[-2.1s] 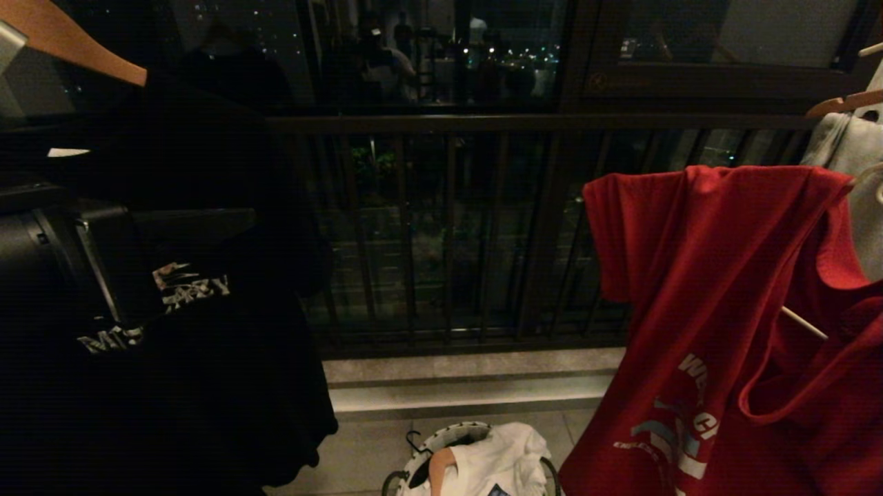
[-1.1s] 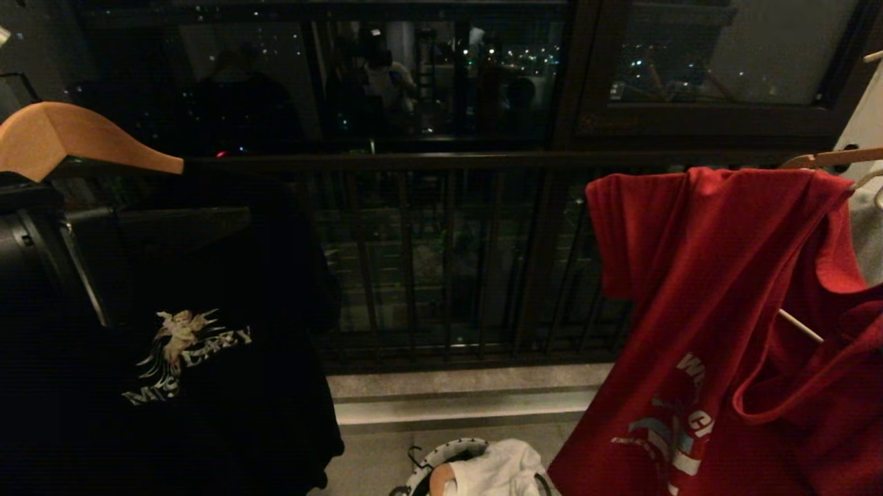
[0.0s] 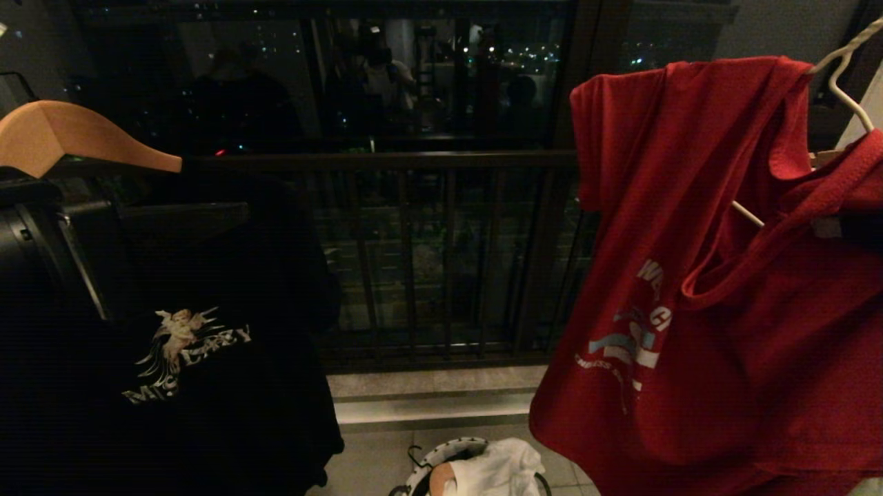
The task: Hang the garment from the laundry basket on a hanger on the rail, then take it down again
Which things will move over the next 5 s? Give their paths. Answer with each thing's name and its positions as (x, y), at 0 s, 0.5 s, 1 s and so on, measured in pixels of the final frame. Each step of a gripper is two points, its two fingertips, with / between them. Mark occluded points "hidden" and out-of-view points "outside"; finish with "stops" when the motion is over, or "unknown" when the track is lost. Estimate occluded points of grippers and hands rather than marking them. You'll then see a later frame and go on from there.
red printed T-shirt: (723, 285) (697, 275) (704, 284) (708, 275) (702, 283) (696, 284) (693, 287) (684, 291) (681, 286) (703, 290) (729, 302)
white wire hanger: (788, 149) (750, 137) (748, 146) (750, 135) (740, 146) (733, 149) (728, 152) (725, 154) (707, 151) (725, 154) (753, 165)
robot's left gripper: (239, 207)/(242, 208) (236, 202)/(239, 202) (233, 199)/(236, 199) (225, 193)/(228, 194) (222, 191)/(225, 192) (220, 191)/(223, 191) (221, 191)/(224, 191) (223, 192)/(226, 193) (222, 192)/(225, 192) (234, 200)/(237, 200) (250, 212)/(253, 212)
robot's right gripper: (822, 223)/(828, 221) (768, 203)/(774, 201) (770, 208)/(775, 206) (771, 187)/(777, 186) (758, 211)/(763, 209) (741, 223)/(747, 221) (720, 236)/(768, 220) (733, 266)/(809, 239) (775, 296)/(866, 263) (819, 301)/outside outside

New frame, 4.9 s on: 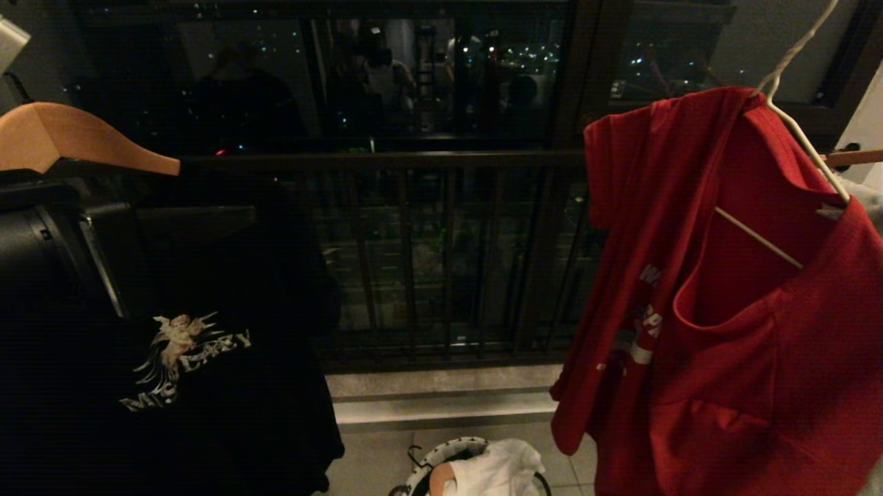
red printed T-shirt: (730, 303) (721, 298) (710, 295) (708, 296) (693, 289) (694, 288) (706, 293) (719, 300) (733, 306) (741, 304) (753, 307)
white wire hanger: (755, 165) (746, 163) (734, 159) (726, 155) (713, 151) (718, 153) (734, 156) (753, 159) (773, 163) (779, 158) (792, 157)
robot's left gripper: (248, 210)/(251, 211) (254, 214)/(257, 214) (259, 220)/(262, 221) (264, 225)/(266, 225) (261, 223)/(264, 223) stops
robot's right gripper: outside outside outside outside (801, 447)/(859, 413) (762, 380)/(783, 373) (785, 363)/(786, 363) (870, 324)/(872, 323) outside outside outside

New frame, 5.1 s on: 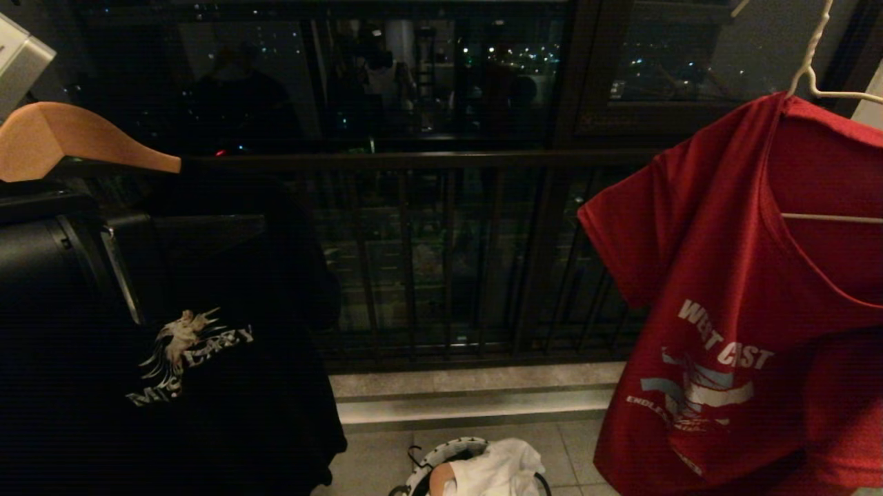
red printed T-shirt: (755, 307) (750, 306) (714, 293) (672, 267) (691, 283) (687, 279) (671, 267) (685, 278) (690, 281) (674, 270) (689, 279)
white wire hanger: (795, 157) (791, 161) (757, 161) (708, 156) (726, 158) (730, 157) (726, 157) (744, 161) (743, 161) (722, 157) (733, 158)
robot's left gripper: (257, 219)/(260, 220) (255, 218)/(258, 219) (260, 223)/(263, 223) (286, 236)/(288, 237) (321, 222)/(324, 222) (324, 225)/(327, 226) (317, 219)/(320, 220) (315, 221)/(318, 221) (308, 224)/(311, 225) (301, 189)/(304, 190) (306, 196)/(309, 197)

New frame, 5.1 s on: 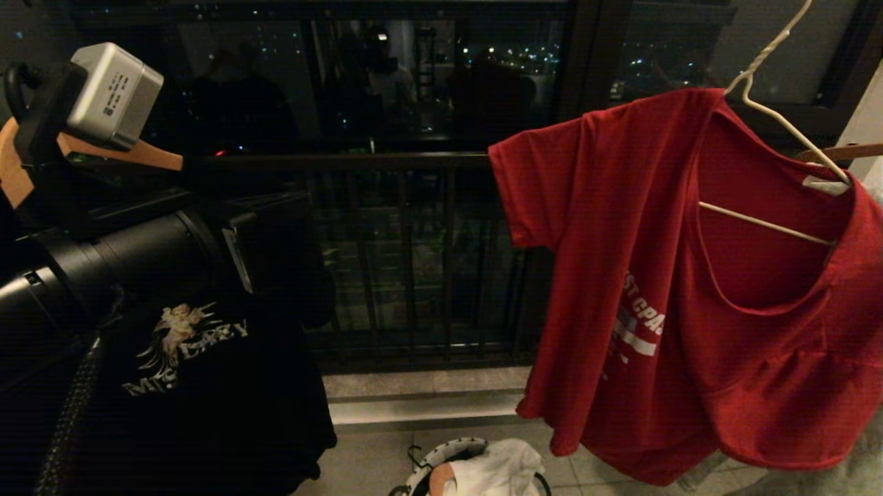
red printed T-shirt: (693, 281) (695, 283) (698, 284) (701, 287) (689, 281) (672, 270) (692, 282) (686, 281) (676, 273) stops
robot's left gripper: (306, 196)/(309, 197) (306, 195)/(309, 195) (321, 208)/(324, 209) (332, 218)/(335, 219) (330, 216)/(333, 217) (325, 210)/(328, 211) (321, 206)/(324, 207) stops
robot's right gripper: outside outside outside (870, 254)/(872, 253) outside (812, 262)/outside (806, 241)/outside (826, 241)/outside (877, 236)/outside outside outside

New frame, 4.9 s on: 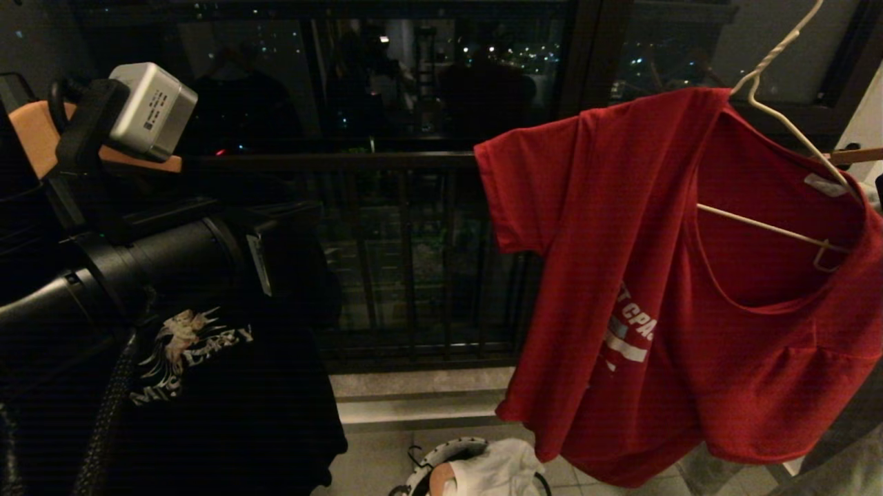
red printed T-shirt: (677, 277) (675, 272) (693, 280) (688, 279) (697, 291) (704, 293) (700, 290) (699, 291) (704, 293) (710, 297) (711, 299)
white wire hanger: (737, 161) (724, 159) (730, 158) (729, 161) (738, 165) (745, 168) (739, 166) (739, 165) (744, 167) (750, 169) (752, 171)
robot's left gripper: (318, 205)/(321, 206) (319, 206)/(322, 207) (319, 207)/(322, 207) (320, 207)/(323, 208) (319, 207)/(322, 208) (319, 207)/(322, 208) (321, 210)/(324, 210) (322, 212)/(325, 213) (322, 212)/(325, 213) (329, 219)/(332, 220) (331, 222)/(334, 223)
robot's right gripper: outside outside (852, 215)/outside (812, 227)/outside (796, 245)/outside (832, 239)/outside (852, 239)/outside (868, 239)/outside (882, 247)/outside outside outside

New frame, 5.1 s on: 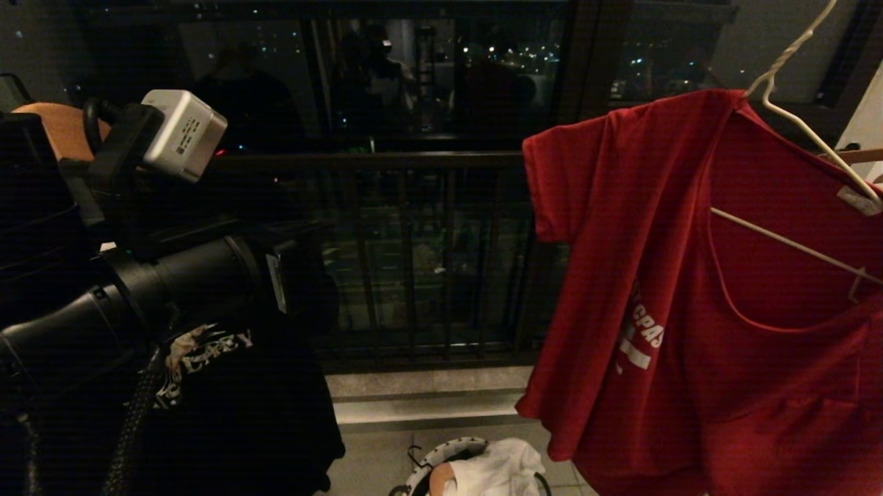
red printed T-shirt: (711, 299) (696, 286) (693, 283) (692, 286) (688, 282) (696, 286) (701, 289) (704, 290) (707, 292) stops
white wire hanger: (752, 171) (735, 164) (728, 161) (732, 163) (733, 163) (745, 166) (751, 167) (751, 166) (752, 164) (756, 165) (761, 166)
robot's right gripper: outside outside (870, 255)/outside (823, 259)/outside (858, 256)/outside (860, 253)/outside (878, 253)/outside outside outside outside outside

